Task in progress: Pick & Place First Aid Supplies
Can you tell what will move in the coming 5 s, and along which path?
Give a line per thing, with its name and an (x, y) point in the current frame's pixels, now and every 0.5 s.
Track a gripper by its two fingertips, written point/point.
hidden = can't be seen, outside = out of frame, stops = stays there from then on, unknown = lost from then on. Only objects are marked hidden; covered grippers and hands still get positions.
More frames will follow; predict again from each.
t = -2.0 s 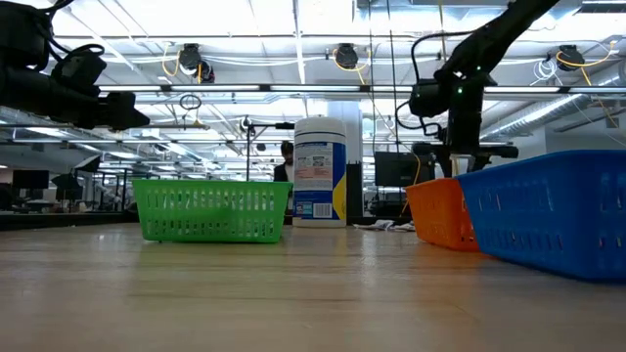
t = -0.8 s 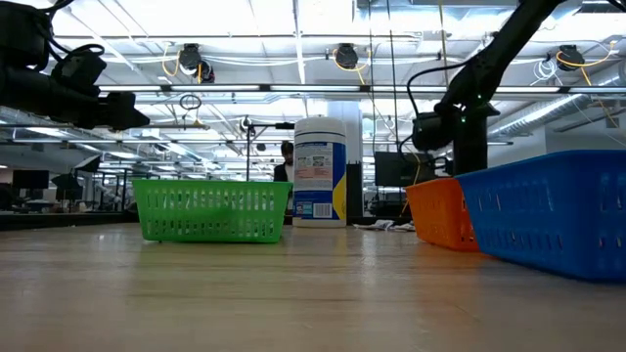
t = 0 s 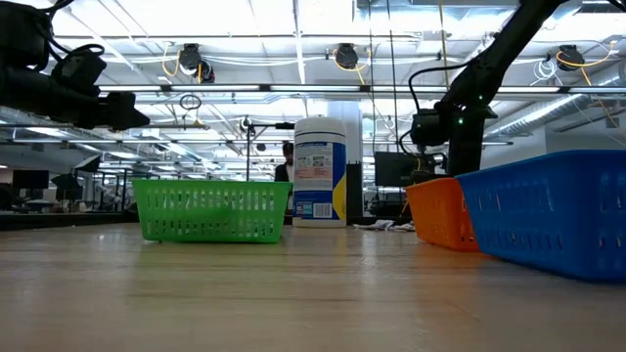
thin flat bandage packet: hidden hidden hidden hidden hidden hidden (490, 164) (516, 154) hidden hidden hidden
robot's right gripper: (452, 218)/(463, 219) (454, 218)/(460, 219) (457, 222)/(460, 223) (458, 222)/(458, 222) (458, 188)/(458, 188) (481, 170)/(481, 170) (484, 159)/(484, 159) (528, 149)/(528, 149) (512, 184)/(512, 184) (508, 173)/(494, 174) (460, 154)/(478, 160)

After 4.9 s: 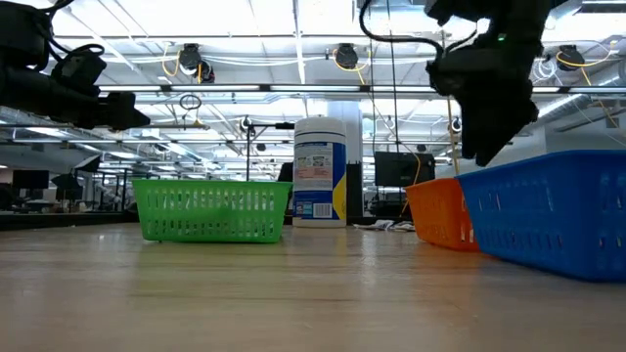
red and white packet: hidden hidden hidden hidden hidden hidden hidden hidden (443, 179) (462, 168) (482, 161)
robot's right gripper: (467, 155)/(480, 160) (443, 156)/(467, 160) (460, 164)/(482, 165) (459, 187)/(481, 188) (451, 219)/(473, 221) (461, 222)/(472, 222) (452, 198)/(453, 198) (453, 180)/(453, 180) (452, 177)/(452, 177) (492, 164)/(492, 164) (508, 177)/(508, 177)

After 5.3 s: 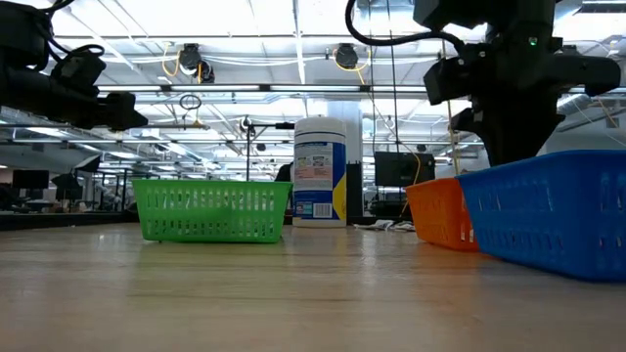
white wrapped bandage strip: hidden hidden hidden hidden hidden hidden hidden hidden (433, 167) (442, 153) (464, 141)
robot's right gripper: (506, 187)/(505, 187) (515, 184)/(493, 184) (495, 145)/(463, 150) (466, 153)/(443, 154) (454, 174)/(435, 170) (453, 208)/(434, 202) (451, 229)/(440, 224) (440, 227)/(439, 227) (434, 178)/(434, 178) (451, 152)/(451, 152) (481, 129)/(481, 129)

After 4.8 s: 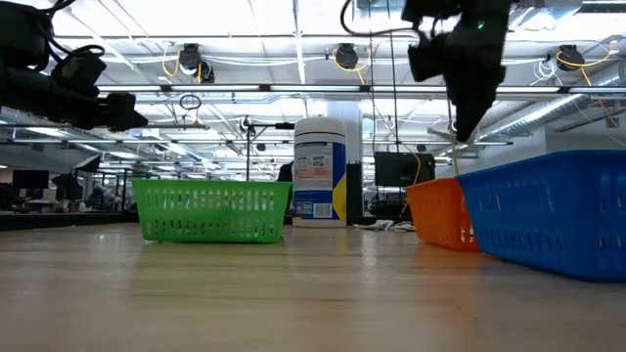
white wrapped bandage strip: (451, 138) (484, 145) hidden hidden hidden hidden hidden hidden hidden hidden hidden
white packet with orange marking: (409, 227) (409, 227) (409, 227) (409, 227) (409, 227) (409, 227) (409, 227) (409, 227) (409, 227) (412, 224) (424, 208)
robot's right gripper: (462, 138)/(462, 138) (492, 143)/(492, 143) (511, 188)/(510, 188) (510, 172)/(503, 178) (467, 161)/(480, 170) (428, 169)/(448, 173) (404, 168)/(424, 173) (403, 198)/(425, 200) (409, 225)/(429, 225) (418, 226)/(419, 226) (425, 194)/(425, 194)

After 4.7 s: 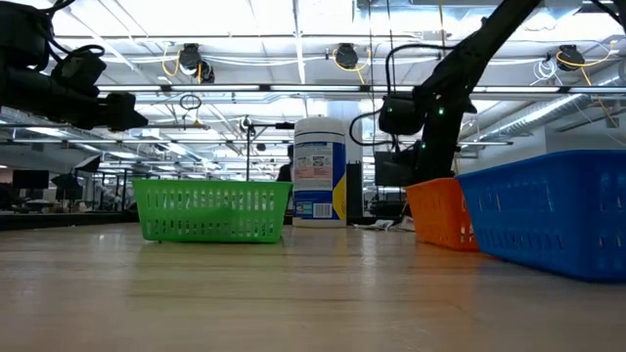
white packet with orange marking: (414, 223) (430, 198) (447, 172) (462, 147) (493, 150) hidden hidden hidden hidden hidden hidden
robot's right gripper: (420, 220)/(420, 220) (440, 185)/(440, 185) (453, 168)/(453, 168) (471, 148)/(471, 148) (501, 150)/(501, 150) (500, 189)/(499, 189) (512, 187)/(500, 188) (483, 167)/(486, 175) (426, 171)/(450, 177) (415, 176)/(444, 183) (404, 188)/(432, 192)

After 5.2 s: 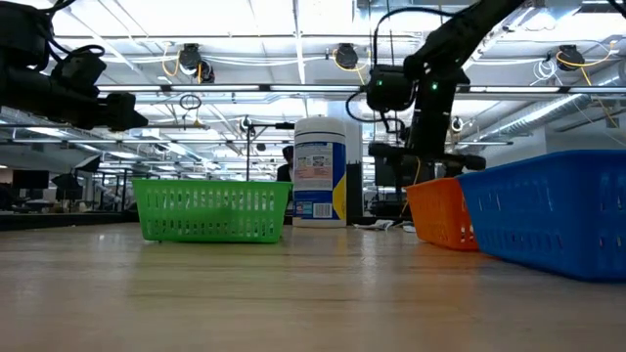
white printed sachet: (414, 229) (414, 229) (416, 226) (414, 215) (417, 186) (443, 161) (473, 154) hidden hidden hidden hidden
robot's right gripper: (402, 199)/(431, 202) (410, 224)/(440, 224) (417, 227)/(433, 227) (420, 224)/(421, 224) (422, 187)/(422, 187) (449, 164)/(449, 164) (484, 155)/(484, 155) (498, 195)/(498, 195) (506, 184)/(488, 184) (494, 152)/(469, 154) (463, 168)/(447, 167)

